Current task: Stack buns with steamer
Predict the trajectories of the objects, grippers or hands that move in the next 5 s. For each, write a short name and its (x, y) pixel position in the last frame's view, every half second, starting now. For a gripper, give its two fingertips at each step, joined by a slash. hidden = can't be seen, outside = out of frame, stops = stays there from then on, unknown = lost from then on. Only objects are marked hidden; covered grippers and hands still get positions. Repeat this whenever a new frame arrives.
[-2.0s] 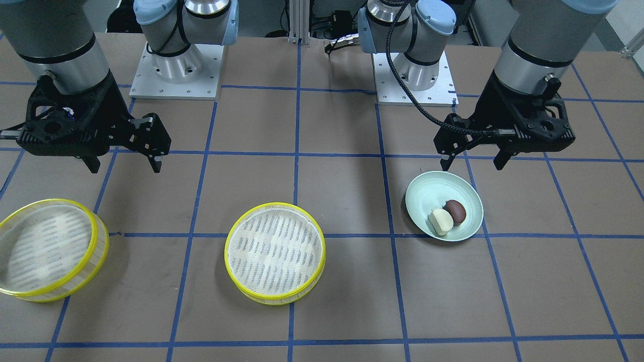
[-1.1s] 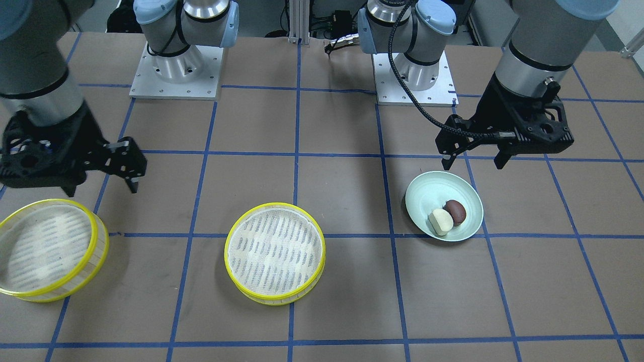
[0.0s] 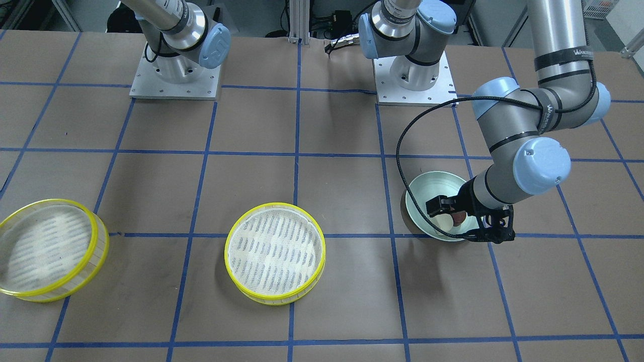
yellow steamer tray with cloth liner: (47, 249) (47, 249) (47, 249) (46, 249) (44, 248) (47, 247) (51, 244) (90, 245) (153, 249) (217, 252) (249, 248)
white bun: (441, 221) (441, 227) (441, 233) (407, 245) (339, 264) (319, 259) (310, 249) (305, 246) (303, 246) (301, 246) hidden
robot's left gripper: (466, 211)/(432, 212) (451, 218)/(424, 220) (444, 223)/(437, 223) (413, 238)/(409, 239) (342, 259)/(339, 259) (307, 248)/(302, 250) (317, 235)/(287, 245) (314, 230)/(282, 244) (381, 240)/(347, 253) (473, 217)/(437, 230) (478, 190)/(449, 206)
robot's right gripper: outside (4, 250)/outside (11, 251)/outside (7, 254)/outside outside outside outside (27, 248)/(22, 248) (90, 250)/(85, 250) (166, 242)/(161, 242) (203, 237)/(199, 237)

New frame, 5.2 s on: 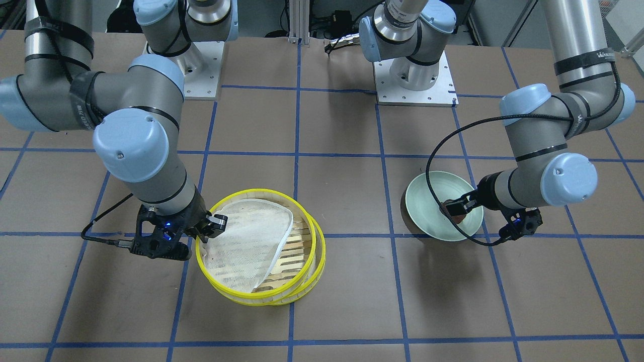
yellow steamer tray with cloth liner: (257, 246) (260, 246) (264, 246) (267, 246) (267, 246) (270, 246) stops
brown bun: (454, 211) (458, 213) (462, 215) (471, 216) (497, 216) (491, 212) (486, 209) stops
robot's left gripper: (474, 189)/(446, 206) (466, 198)/(441, 216) (456, 209)/(447, 215) (476, 221)/(471, 225) (494, 217)/(491, 219) (485, 207)/(481, 209) (480, 206)/(476, 207) stops
robot's right gripper: (209, 237)/(205, 237) (215, 239)/(211, 239) (216, 238)/(212, 237) (216, 237)/(212, 237) (216, 237)/(212, 237) (219, 237)/(215, 237) (222, 239)/(218, 239) (222, 239)/(218, 239) (230, 240)/(206, 237) (231, 237)/(189, 233) (204, 205)/(158, 203)

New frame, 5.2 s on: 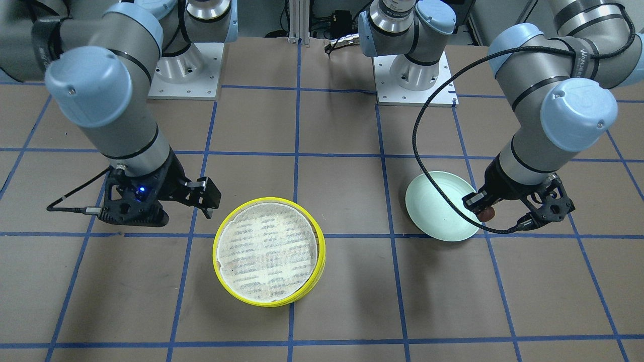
brown bun: (484, 211) (476, 221) (418, 230) (354, 239) (298, 245) (294, 238) (263, 262) (240, 280) stops
robot's left gripper: (478, 208)/(474, 210) (472, 218)/(468, 220) (406, 240)/(403, 242) (321, 251)/(318, 253) (293, 243)/(280, 251) (300, 225)/(270, 245) (300, 218)/(269, 237) (390, 212)/(353, 227) (492, 191)/(448, 204) (500, 178)/(456, 189) (483, 163)/(440, 170)
robot's right gripper: (198, 192)/(150, 189) (185, 163)/(132, 162) stops

